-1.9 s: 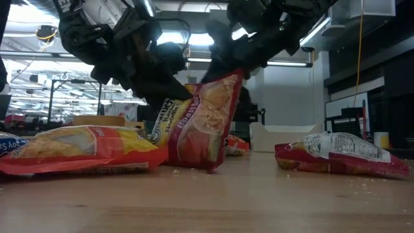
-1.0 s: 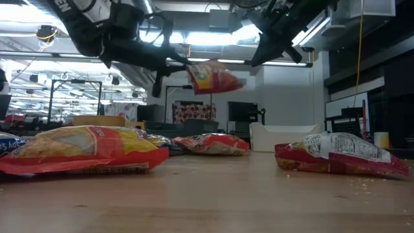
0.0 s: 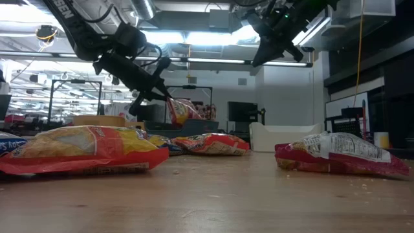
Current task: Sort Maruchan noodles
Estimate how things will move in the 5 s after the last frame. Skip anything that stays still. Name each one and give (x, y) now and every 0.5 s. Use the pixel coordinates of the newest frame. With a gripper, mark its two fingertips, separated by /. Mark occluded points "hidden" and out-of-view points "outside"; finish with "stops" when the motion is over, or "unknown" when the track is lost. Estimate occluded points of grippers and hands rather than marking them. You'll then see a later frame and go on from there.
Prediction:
dark red noodle packet: (184, 113) (179, 115) (175, 117) (174, 118) (174, 118) (174, 119) (175, 120) (176, 122) (178, 124) (180, 125) (180, 126)
gray plastic bin: (181, 135) (181, 135) (181, 135) (182, 135) (183, 135) (183, 135) (184, 135) (185, 135) (187, 135) stops
robot's left gripper: (174, 103)/(174, 103) (171, 109)/(176, 102) (166, 116)/(173, 109) (165, 119)/(172, 113) (166, 119)/(173, 112) (166, 119)/(172, 113) (166, 120)/(173, 113) (167, 120)/(174, 113) (164, 120)/(170, 114) (155, 97)/(161, 90) (165, 57)/(167, 47)
robot's right gripper: (253, 65)/(253, 65) (251, 66)/(255, 68) (220, 76)/(226, 81) (189, 91)/(196, 94) (189, 119)/(196, 119) (196, 122)/(202, 121) (182, 98)/(188, 99) (183, 120)/(189, 120) (187, 122)/(193, 122) (189, 117)/(195, 117) (247, 87)/(252, 91)

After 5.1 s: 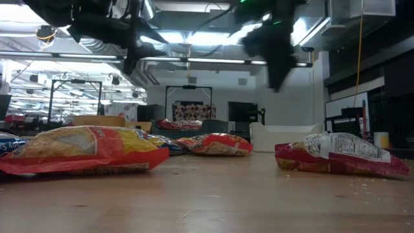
dark red noodle packet: (340, 156) (340, 156) (340, 156) (314, 144) (287, 133) (260, 121) (234, 77) (215, 56) (212, 50) stops
robot's left gripper: (167, 53)/(169, 43) (170, 52)/(173, 42) (170, 53)/(173, 42) (169, 55)/(172, 45) (169, 54)/(172, 44) (169, 55)/(172, 45) (168, 57)/(171, 45) (170, 52)/(173, 36) (182, 56)/(186, 37) (194, 55)/(197, 36) (196, 54)/(198, 34)
robot's right gripper: (270, 88)/(275, 92) (321, 109)/(341, 124) (322, 125)/(356, 147) (292, 146)/(317, 165) (289, 147)/(290, 148) (265, 119)/(265, 119) (242, 79)/(243, 79) (227, 59)/(227, 59) (223, 53)/(223, 53) stops

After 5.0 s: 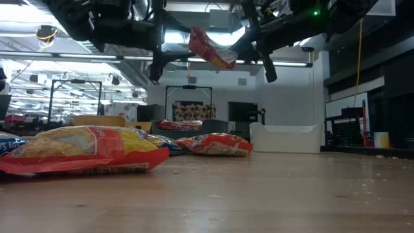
dark red noodle packet: (180, 126) (180, 126) (180, 126) (180, 126) (180, 126) (180, 126) (180, 126) (180, 126) (177, 127) (171, 127) (168, 127)
dark red noodle packet: (212, 49) (211, 53) (209, 61) (208, 69) (199, 78) (195, 89) (200, 103) (201, 106) (200, 108) (196, 109) (194, 110)
gray plastic bin: (190, 135) (190, 135) (190, 135) (190, 135) (190, 135) (190, 135) (190, 135) (189, 135) (187, 135) (183, 135) (180, 135)
robot's left gripper: (196, 54)/(198, 34) (199, 64)/(202, 45) (199, 63)/(202, 51) (199, 61)/(199, 58) (190, 74)/(191, 72) (186, 87)/(187, 85) (193, 103)/(194, 101) (193, 107)/(197, 99) (190, 106)/(194, 96) (184, 106)/(187, 96) (180, 97)/(182, 87)
robot's right gripper: (223, 56)/(223, 56) (222, 54)/(222, 55) (219, 49)/(222, 56) (220, 44)/(224, 56) (237, 39)/(241, 50) (238, 42)/(242, 52) (238, 44)/(243, 54) (239, 46)/(244, 56) (240, 49)/(245, 59) (241, 52)/(246, 62) (246, 62)/(252, 70)

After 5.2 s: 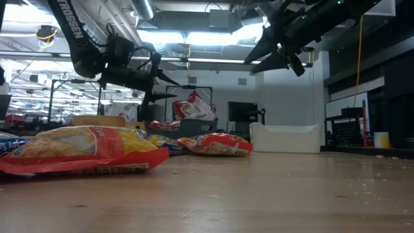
orange noodle packet: (215, 145) (215, 145) (215, 145) (215, 145) (215, 145) (215, 145) (212, 145) (213, 143) (215, 114) (217, 85) (217, 72)
robot's left gripper: (177, 95)/(180, 86) (174, 56)/(175, 45) (169, 36)/(169, 23) (143, 69)/(148, 56) (119, 108)/(129, 100) (130, 115)/(139, 107) (132, 113)/(142, 105) (132, 113)/(142, 105) (159, 93)/(167, 82) (173, 81)/(183, 63) (195, 77)/(202, 56)
robot's right gripper: (246, 62)/(252, 70) (228, 83)/(234, 89) (205, 95)/(210, 98) (244, 97)/(248, 103) (253, 126)/(257, 132) (234, 120)/(245, 132) (228, 144)/(239, 151) (235, 152)/(236, 153) (231, 128)/(231, 128) (232, 87)/(232, 87) (234, 72)/(234, 72)

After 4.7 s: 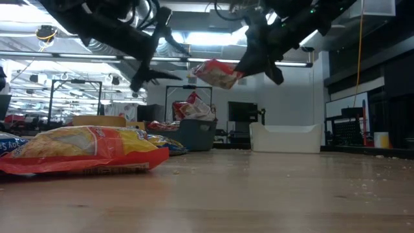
orange noodle packet: (217, 74) (217, 71) (220, 63) (226, 60) (238, 66) (257, 82) (273, 106) (267, 115) (263, 119) (262, 123) (261, 126)
robot's left gripper: (183, 79)/(192, 58) (199, 78)/(205, 57) (222, 67)/(227, 45) (228, 66)/(232, 52) (227, 68)/(230, 56) (259, 82)/(264, 73) (270, 101)/(277, 94) (262, 104)/(270, 100) (259, 108)/(268, 106) (265, 105)/(276, 103) (281, 80)/(292, 77)
robot's right gripper: (233, 75)/(233, 75) (234, 71)/(234, 71) (233, 69)/(233, 69) (240, 71)/(241, 73) (290, 72)/(296, 82) (308, 55)/(315, 63) (311, 58)/(318, 65) (315, 61)/(322, 68) stops

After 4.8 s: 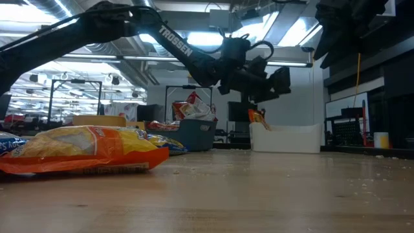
orange noodle packet: (81, 151) (81, 151) (81, 151) (81, 151) (81, 151) (83, 151) (86, 152) (86, 153) (87, 151) (95, 145) (193, 107)
robot's left gripper: (280, 95)/(290, 90) (250, 20)/(261, 18) outside (116, 62)/(116, 44) (99, 129)/(98, 110) (95, 144)/(90, 122) (87, 150)/(77, 118) (83, 157)/(71, 131) (79, 146)/(74, 137) (104, 119)/(104, 119) (187, 63)/(187, 63)
robot's right gripper: (315, 60)/(321, 67) (312, 59)/(319, 66) (312, 62)/(318, 69) (295, 65)/(300, 74) (274, 71)/(277, 83) (253, 74)/(257, 90) (216, 91)/(221, 107) (198, 110)/(205, 124) (194, 102)/(203, 118) (209, 51)/(215, 72) (235, 3)/(240, 24)

